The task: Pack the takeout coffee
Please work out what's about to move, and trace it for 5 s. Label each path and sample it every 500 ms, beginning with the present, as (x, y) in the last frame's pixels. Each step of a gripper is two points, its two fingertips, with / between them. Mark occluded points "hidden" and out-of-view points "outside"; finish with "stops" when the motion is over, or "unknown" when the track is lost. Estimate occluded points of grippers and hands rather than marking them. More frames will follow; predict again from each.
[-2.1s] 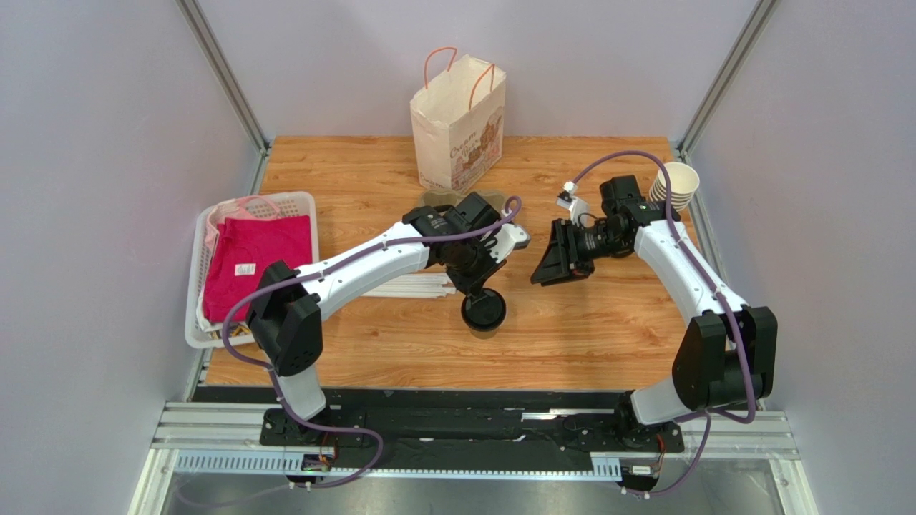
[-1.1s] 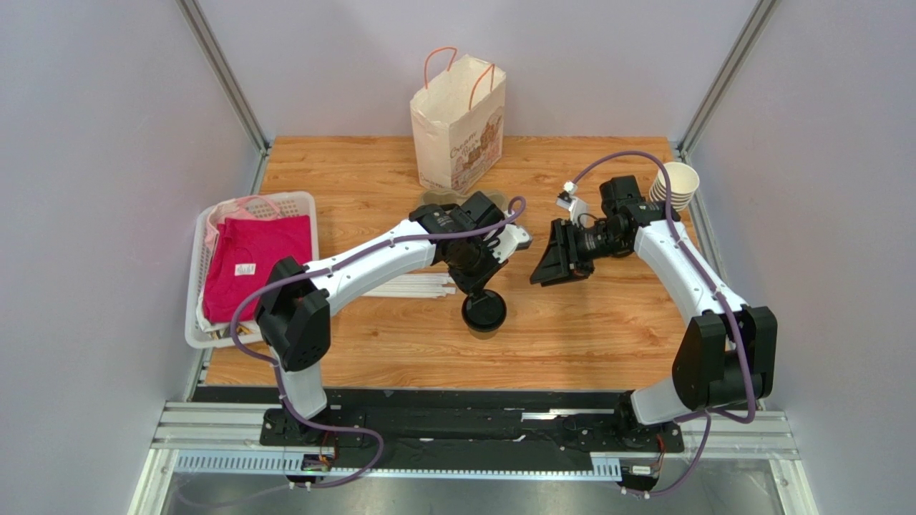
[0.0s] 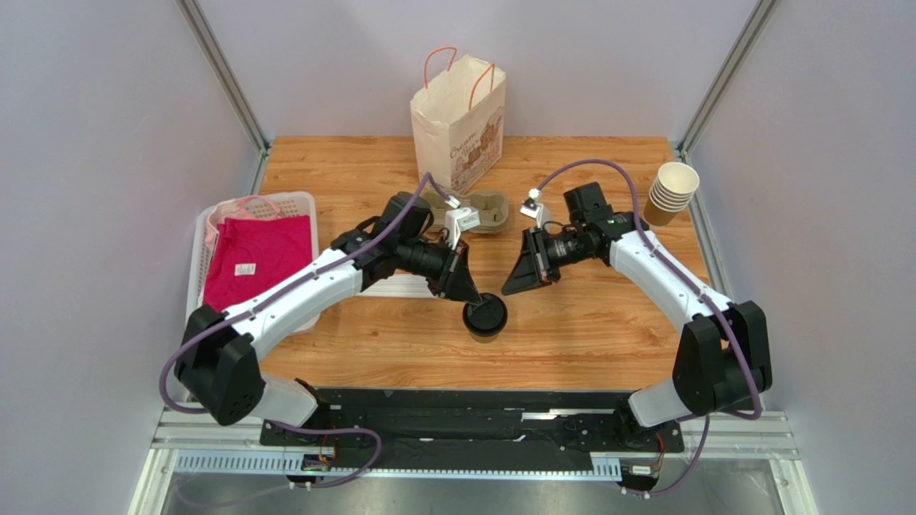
robot's right gripper: (503, 290)/(504, 291) (495, 304)/(495, 304) (495, 310)/(495, 310) (493, 315)/(493, 315) (491, 324)/(491, 324) (494, 318)/(494, 318) (493, 326)/(493, 326) stops

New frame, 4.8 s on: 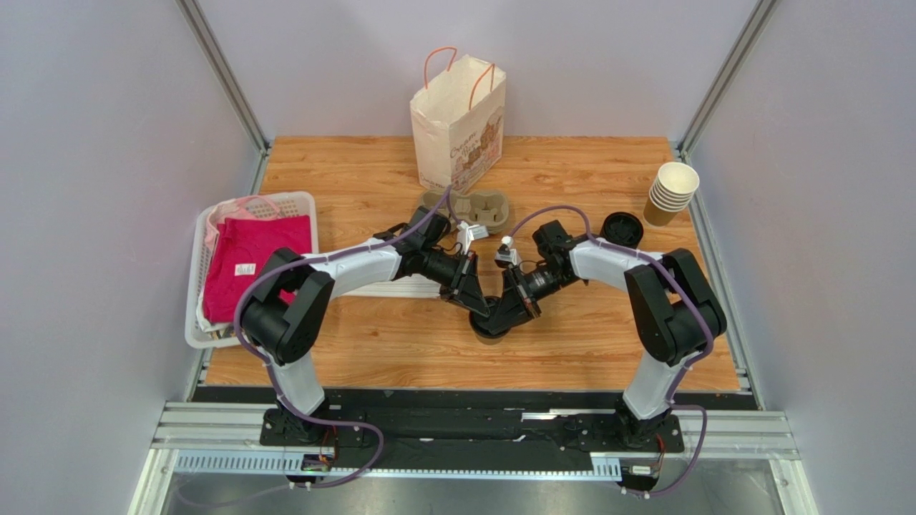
coffee cup with black lid: (491, 319) (491, 319) (491, 319) (491, 318) (489, 313) (486, 309) (483, 306) stops
robot's right gripper: (491, 330)/(491, 330) (492, 326)/(492, 326) (500, 304)/(501, 305) (513, 332)/(516, 333) (505, 325)/(509, 327) (501, 318)/(505, 321) (499, 317)/(501, 319) (497, 317)/(499, 319) (497, 317)/(499, 319) (496, 315)/(497, 316) (497, 309)/(502, 313)

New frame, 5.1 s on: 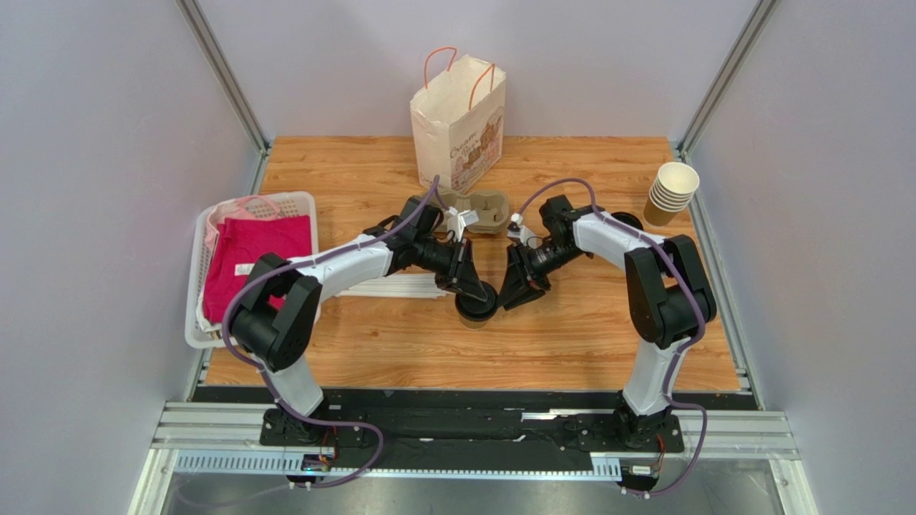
coffee cup with black lid: (477, 305) (481, 308) (484, 309) (484, 309) (484, 310) (483, 318) stops
robot's left gripper: (485, 297)/(485, 297) (464, 276)/(465, 276) (467, 297)/(470, 296) (467, 301)/(472, 301) (467, 302)/(473, 301) (468, 299)/(477, 297) (462, 275)/(469, 276) (390, 233)/(398, 232) (390, 246)/(399, 244) stops
robot's right gripper: (498, 304)/(504, 307) (503, 292)/(509, 294) (504, 298)/(510, 300) (503, 300)/(506, 301) (503, 301)/(504, 301) (499, 289)/(514, 293) (495, 287)/(517, 279) (478, 322)/(496, 290) (470, 334)/(485, 294) (474, 337)/(487, 297) (478, 341)/(490, 302)

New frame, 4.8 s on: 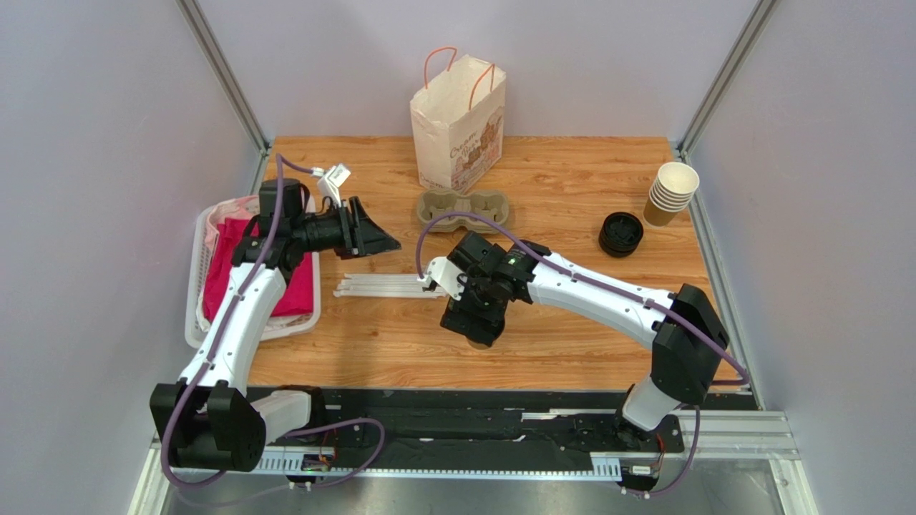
coffee cup with black lid: (481, 325) (481, 323) (485, 319) (512, 268) (541, 222) (560, 205) stops
robot's left gripper: (391, 246)/(400, 244) (392, 246)/(400, 244) (392, 245)/(400, 243) (392, 246)/(400, 243) (390, 246)/(398, 243) (391, 247)/(399, 244) (391, 247)/(399, 244) (388, 228)/(396, 226) (384, 205)/(393, 204) (385, 205)/(394, 202) (390, 197)/(399, 195)
robot's right gripper: (476, 341)/(489, 301) (479, 338)/(489, 304) (483, 333)/(493, 300) (508, 278)/(524, 254) (544, 217)/(563, 199) (559, 203)/(580, 190) (554, 207)/(582, 193) (551, 181)/(581, 167) (505, 183)/(521, 179) (503, 198)/(515, 198) (501, 205)/(512, 206)

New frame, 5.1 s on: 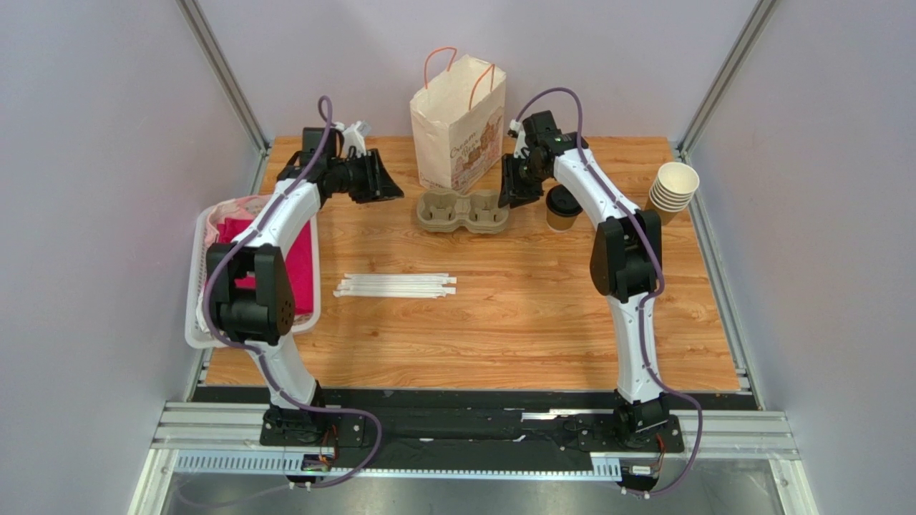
robot's left gripper: (395, 196)/(403, 194) (409, 198)/(418, 197) (411, 204)/(420, 204) stops

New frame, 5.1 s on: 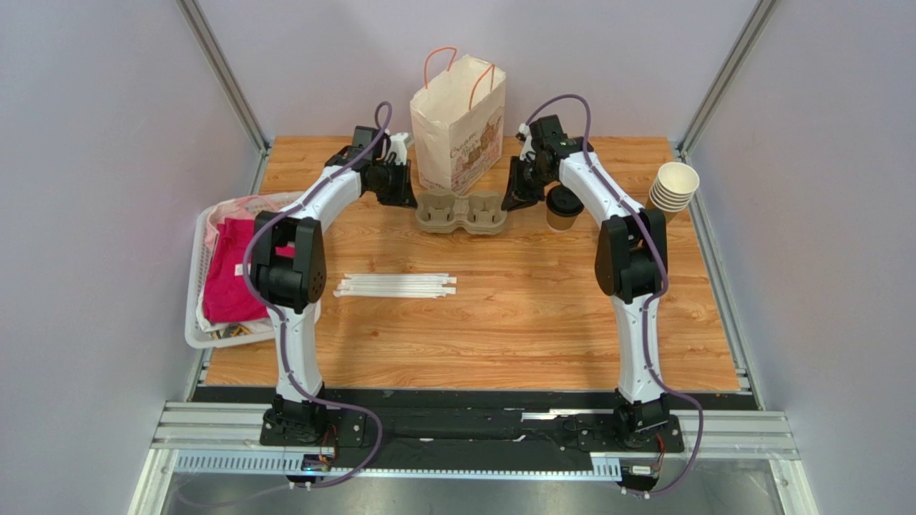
robot's right gripper: (503, 208)/(507, 209) (504, 208)/(504, 208) (502, 201)/(502, 201) (501, 200)/(501, 200) (493, 201)/(506, 205) (485, 195)/(513, 197) (490, 194)/(512, 191) (501, 183)/(501, 183) (491, 187)/(493, 187) (482, 193)/(494, 184) (482, 213)/(493, 201)

